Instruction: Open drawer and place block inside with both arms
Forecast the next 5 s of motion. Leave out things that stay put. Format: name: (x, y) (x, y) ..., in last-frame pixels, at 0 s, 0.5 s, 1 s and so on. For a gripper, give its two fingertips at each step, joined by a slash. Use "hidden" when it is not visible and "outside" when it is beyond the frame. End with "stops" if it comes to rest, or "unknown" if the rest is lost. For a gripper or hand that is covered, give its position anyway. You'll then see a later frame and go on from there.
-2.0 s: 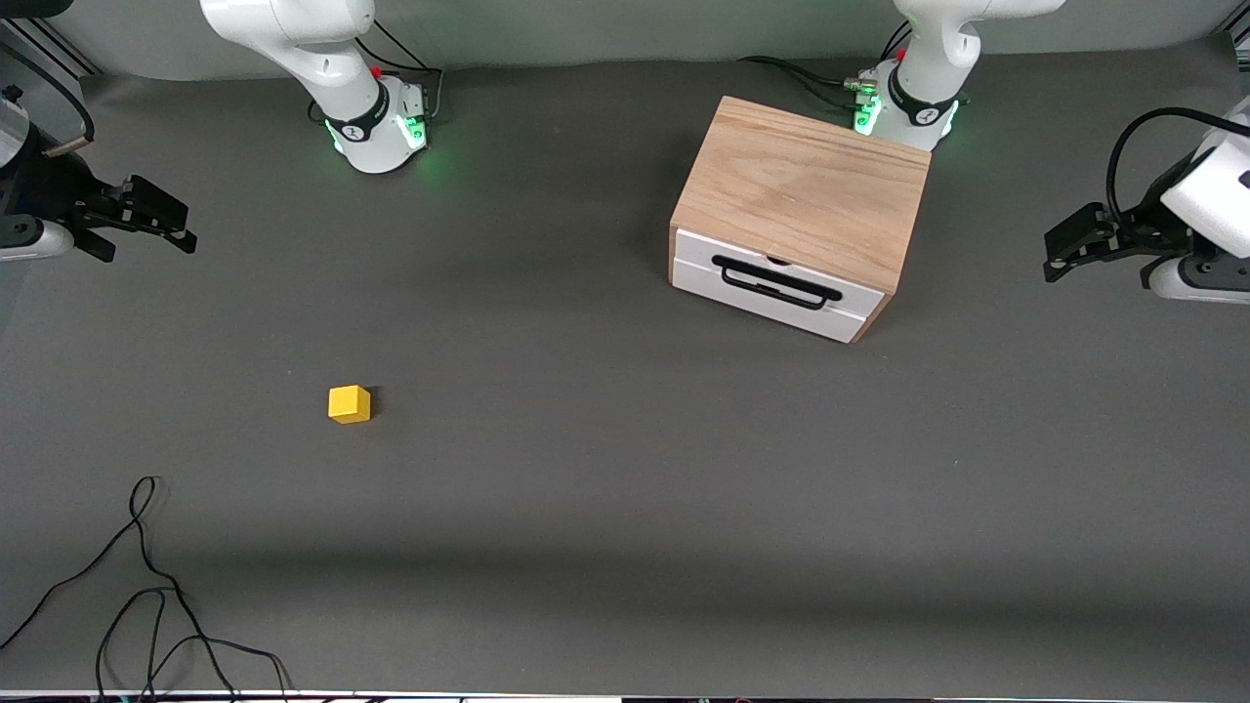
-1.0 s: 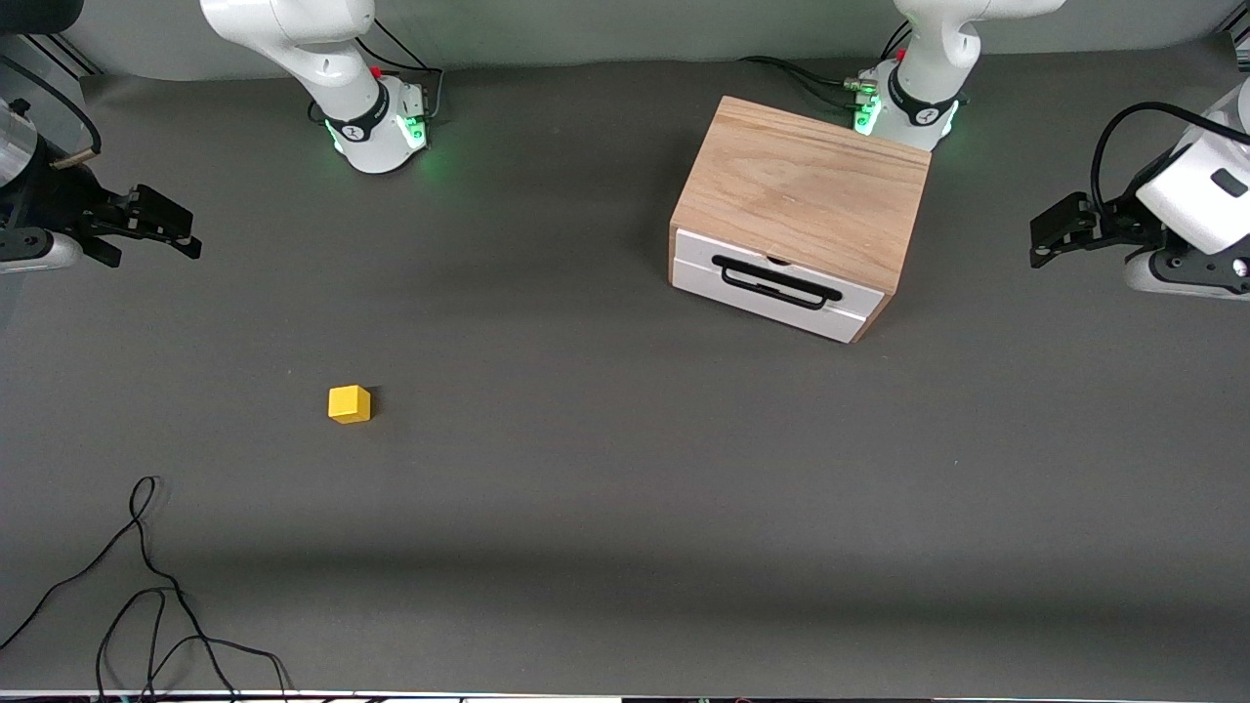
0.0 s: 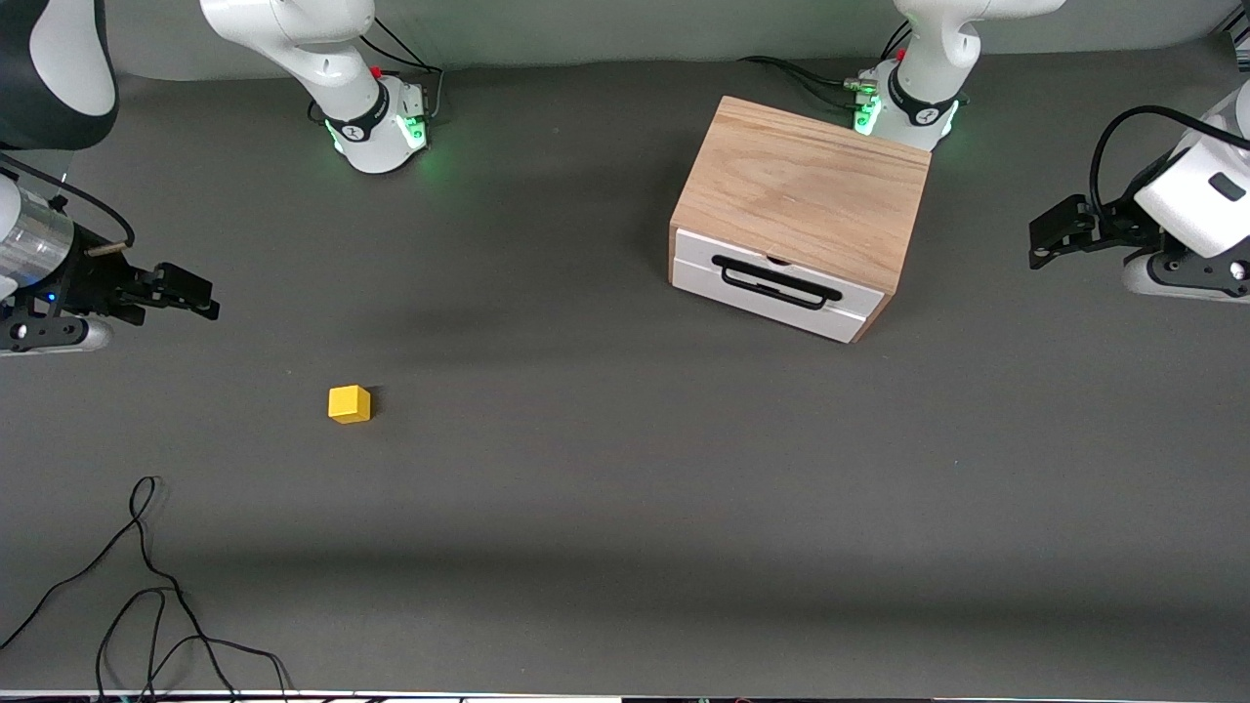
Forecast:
robot's left gripper: (1036, 261)/(1125, 268) (1036, 262)/(1125, 269) (1036, 262)/(1125, 269) (1037, 262)/(1125, 269) (1037, 262)/(1125, 269) (1037, 262)/(1125, 269) (1037, 262)/(1125, 269) (1037, 262)/(1125, 269) (1036, 262)/(1124, 269) (1020, 263)/(1107, 268) (969, 275)/(1052, 269)
robot's right gripper: (146, 318)/(214, 313) (160, 339)/(227, 334) (163, 341)/(230, 336) (163, 342)/(230, 337) (162, 342)/(228, 337) (165, 344)/(232, 339) (174, 349)/(239, 344) (171, 355)/(237, 350) (172, 357)/(238, 352) (180, 368)/(245, 363) (189, 374)/(253, 369)

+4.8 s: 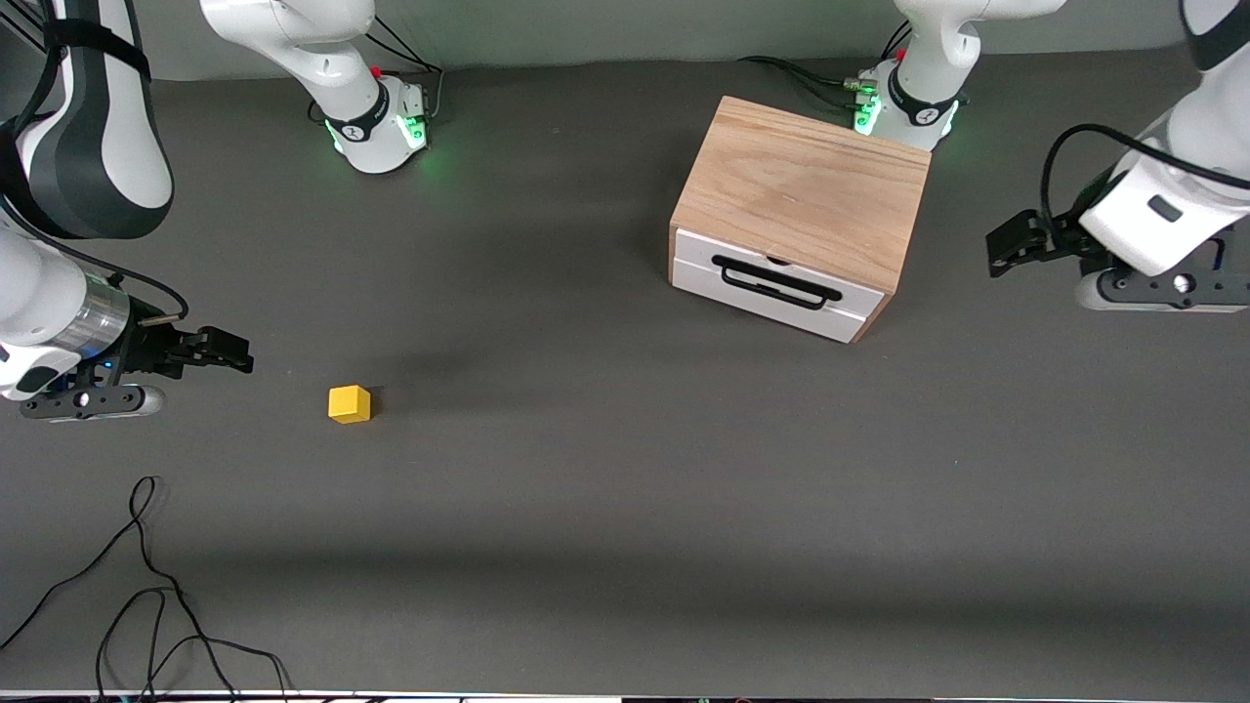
white-fronted drawer with black handle: (787, 262) (787, 262) (787, 262) (787, 262) (787, 262) (787, 262) (787, 262) (784, 266) (775, 287) (768, 302) (766, 309)
robot's left gripper: (996, 269)/(1081, 270) (887, 301)/(961, 279) (773, 338)/(827, 301) (746, 347)/(785, 304) (757, 338)/(794, 296) (761, 336)/(797, 295) (758, 342)/(794, 301) (755, 347)/(792, 307) (746, 376)/(784, 336) (739, 397)/(778, 357) (732, 411)/(772, 371)
robot's right gripper: (184, 371)/(248, 366) (222, 393)/(283, 388) (242, 404)/(301, 399) (248, 409)/(306, 404) (256, 403)/(313, 397) (267, 398)/(323, 393) (294, 408)/(346, 404) (306, 411)/(356, 407) (315, 410)/(364, 405) stops

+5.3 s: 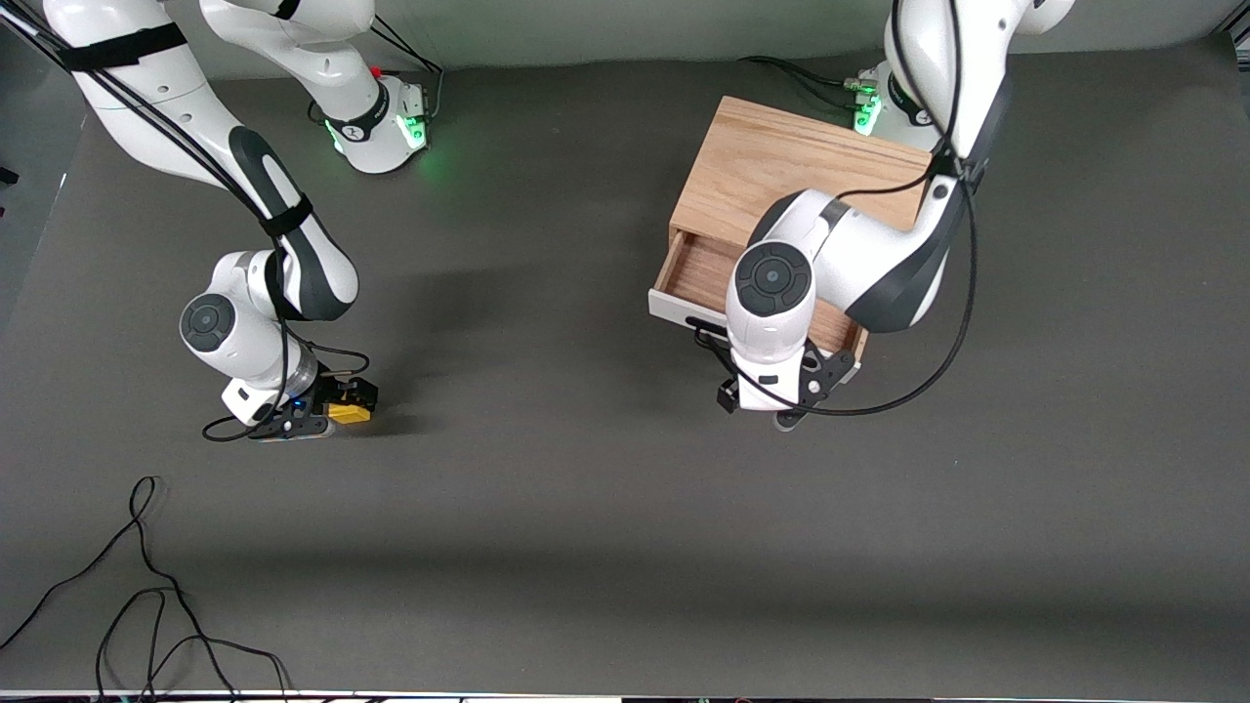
yellow block: (350, 404) (350, 404) (371, 395) (391, 387) hidden hidden hidden hidden hidden (715, 291) (715, 291)
robot's left gripper: (741, 400)/(782, 359) (794, 347)/(850, 300) (945, 291)/(1029, 264) (1004, 303)/(1098, 300) (1005, 293)/(1095, 303) (1009, 284)/(1099, 294) (1020, 285)/(1111, 295) (1035, 272)/(1128, 280) (1047, 273)/(1137, 278) stops
robot's right gripper: (321, 411)/(370, 407) (325, 411)/(369, 407) (335, 409)/(364, 405) (383, 391)/(415, 390) (506, 327)/(544, 330) (653, 274)/(690, 281) (707, 272)/(741, 278) (704, 279)/(736, 285) (699, 289)/(731, 294) (692, 283)/(748, 293) (638, 271)/(703, 285)

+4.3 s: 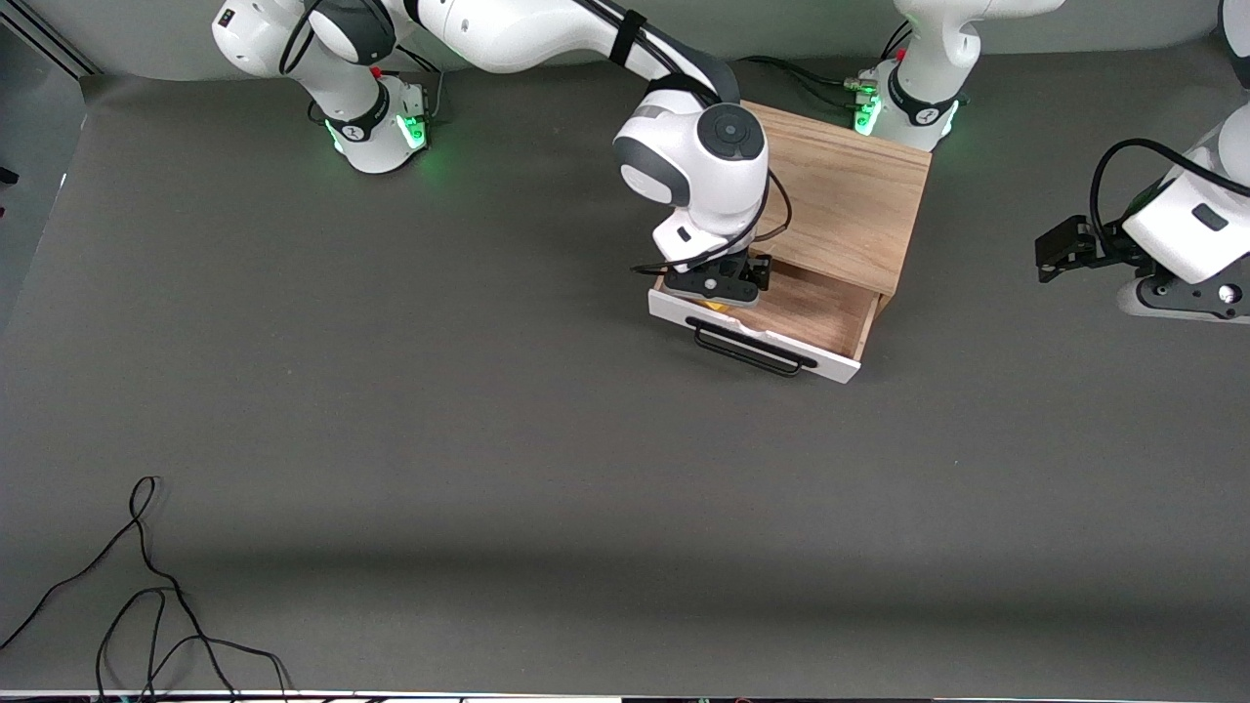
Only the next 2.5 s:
robot's right gripper: (691, 286)/(743, 295) (674, 271)/(735, 283) (463, 312)/(532, 326) (242, 295)/(309, 302) (184, 281)/(252, 285) (154, 281)/(226, 280)

